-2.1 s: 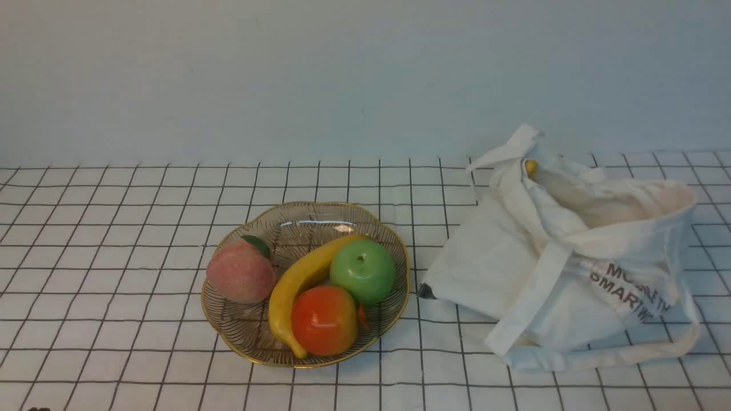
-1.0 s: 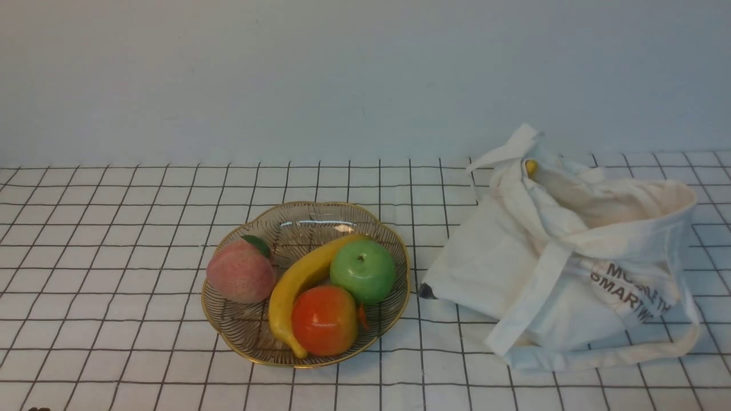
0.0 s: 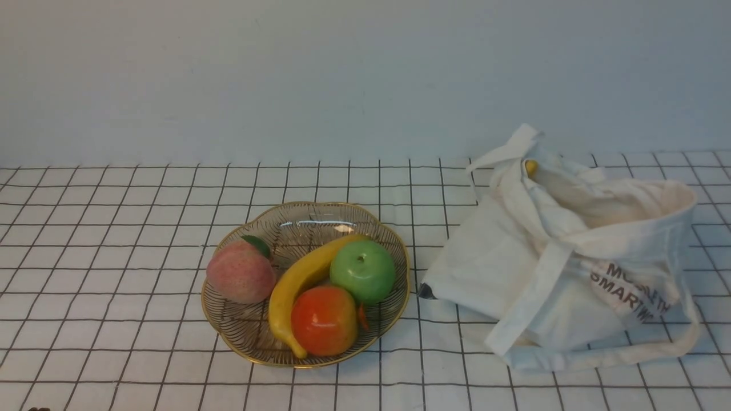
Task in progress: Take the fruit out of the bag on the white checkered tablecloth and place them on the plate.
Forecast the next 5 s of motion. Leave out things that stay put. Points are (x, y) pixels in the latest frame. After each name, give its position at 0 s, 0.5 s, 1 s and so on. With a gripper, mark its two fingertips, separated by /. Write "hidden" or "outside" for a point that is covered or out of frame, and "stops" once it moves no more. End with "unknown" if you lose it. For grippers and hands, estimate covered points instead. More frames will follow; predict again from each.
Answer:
yellow banana with green tip: (555, 209) (555, 209) (555, 209) (562, 207) (573, 205) (585, 203) (627, 144) (459, 124) (325, 183) (251, 228) (251, 232)
robot's right gripper: outside (726, 144)/(726, 144) (545, 146)/(554, 145) (521, 162)/(545, 161) (530, 172)/(536, 171) (558, 159)/(564, 158) (618, 72)/(625, 71) (474, 20)/(481, 18) (277, 117)/(283, 117) (261, 143)/(266, 145) (259, 138)/(264, 141)

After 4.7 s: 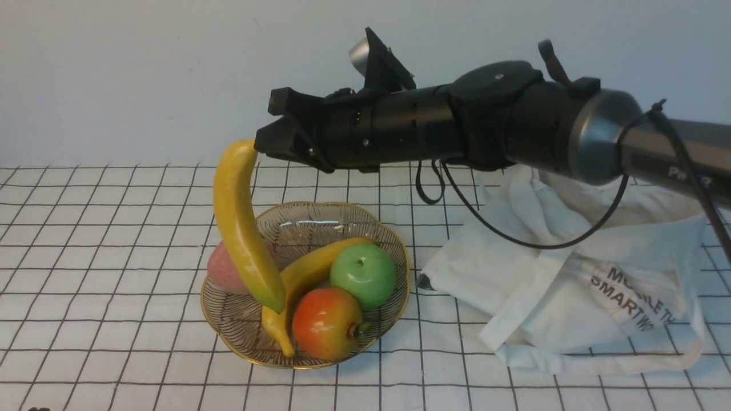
yellow banana with green tip: (244, 228) (256, 234) (268, 253) (280, 272) (292, 291) stops
red pomegranate: (328, 323) (323, 322) (330, 320) (337, 317) (344, 315) stops
robot's right gripper: (261, 140)/(267, 143) (272, 148)/(278, 151) (282, 175)/(299, 186) (297, 144)/(333, 159) (456, 42)/(466, 39) outside outside outside outside outside outside

